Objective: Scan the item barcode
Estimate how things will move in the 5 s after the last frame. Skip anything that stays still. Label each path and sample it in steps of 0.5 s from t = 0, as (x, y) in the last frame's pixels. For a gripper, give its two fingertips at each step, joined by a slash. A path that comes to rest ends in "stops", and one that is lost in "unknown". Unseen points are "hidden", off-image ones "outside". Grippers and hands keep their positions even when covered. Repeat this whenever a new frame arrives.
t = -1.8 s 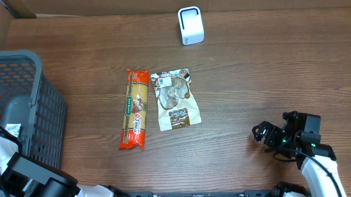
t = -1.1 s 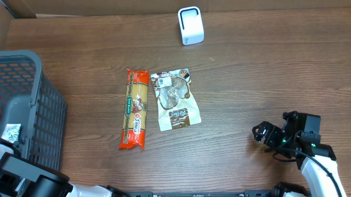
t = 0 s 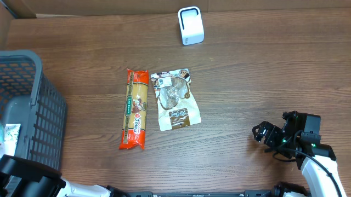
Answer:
teal packet: (0, 133) (7, 68) (90, 75) (174, 82) (207, 100) stops
robot's left gripper: outside outside (131, 49)/(131, 49) (194, 78)/(194, 78) (202, 80)/(214, 91) (96, 29)/(119, 30) outside/(16, 64) (5, 117)/(18, 102) (12, 130)/(28, 115) (12, 139)/(38, 121) (11, 133)/(40, 123)

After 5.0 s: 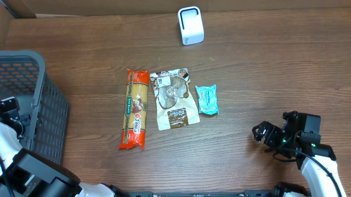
white tube with gold cap: hidden hidden (10, 152) (12, 151) (14, 151) (16, 147) (21, 128) hidden hidden (176, 77) (215, 95)
robot's left gripper: (11, 133)/(40, 123) outside/(31, 133) outside/(26, 140) outside/(28, 142) outside/(27, 144) (13, 144)/(24, 141) (22, 132)/(23, 132) outside (78, 55)/(78, 55) (182, 68)/(182, 68) (223, 88)/(223, 88)

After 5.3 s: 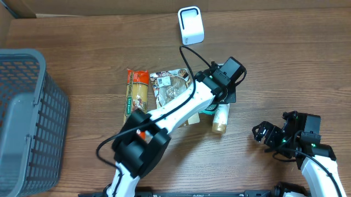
white tube with gold cap: (223, 104) (225, 106) (227, 108) (227, 108) (227, 108) (227, 108) (227, 108) (227, 108) (226, 108) (223, 108) (244, 105)
robot's left gripper: (225, 96)/(225, 96) (219, 99)/(240, 100) (223, 76)/(252, 79) (189, 51)/(221, 51) (133, 41)/(166, 35) (89, 37)/(128, 32) (84, 70)/(121, 66) (84, 75)/(120, 72) stops
robot's right gripper: (254, 130)/(274, 141) (254, 130)/(274, 141) (254, 130)/(274, 141) (256, 121)/(276, 131) (248, 106)/(269, 111) (237, 89)/(264, 86) (232, 88)/(254, 89) (223, 101)/(243, 105) (218, 105)/(239, 108) (221, 113)/(226, 114) (241, 108)/(242, 108)

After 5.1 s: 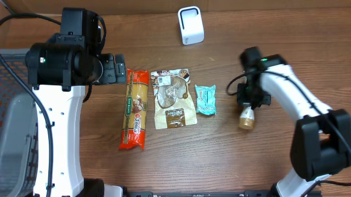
white tube with gold cap: (250, 104) (251, 106) (243, 106) (238, 105) (238, 105) (238, 105) (238, 105) (236, 106) (235, 107) (237, 110) (237, 111)
robot's right gripper: (249, 106)/(250, 106) (253, 110)/(254, 110) (226, 106)/(242, 103) (231, 89)/(248, 89) (225, 104)/(246, 103) (226, 107)/(246, 104) (228, 107)/(247, 105) (228, 107)/(245, 106) (233, 110)/(240, 109) (229, 111)/(247, 109) (234, 108)/(234, 108)

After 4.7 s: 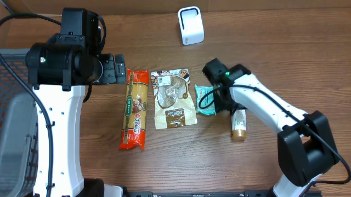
white tube with gold cap: (237, 111) (237, 111) (237, 111) (234, 112) (235, 111) (236, 111) (237, 111) (249, 107) (256, 105) (249, 109) (243, 118)
robot's right gripper: (225, 107)/(241, 105) (238, 105)/(238, 105) (235, 109)/(235, 109) (229, 109)/(237, 110) (236, 100)/(255, 104) (233, 118)/(249, 122) (231, 119)/(242, 122) (254, 103)/(273, 107) (269, 76)/(271, 77) (253, 91)/(254, 91) (228, 113)/(229, 113)

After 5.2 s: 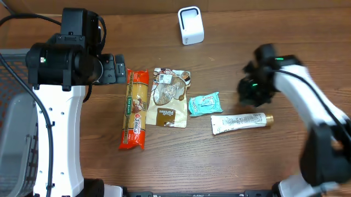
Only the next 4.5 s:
white tube with gold cap: (242, 123) (239, 120) (237, 118) (235, 113) (233, 111) (231, 109) (231, 113) (220, 92) (214, 87) (215, 61)
robot's right gripper: (243, 101)/(244, 101) (267, 124)/(267, 124) (263, 118)/(263, 118) (249, 102)/(256, 105) (232, 108)/(247, 113) (229, 114)/(232, 116) (229, 121)/(229, 121) (220, 95)/(220, 95) (212, 95)/(213, 95) (214, 71)/(215, 71)

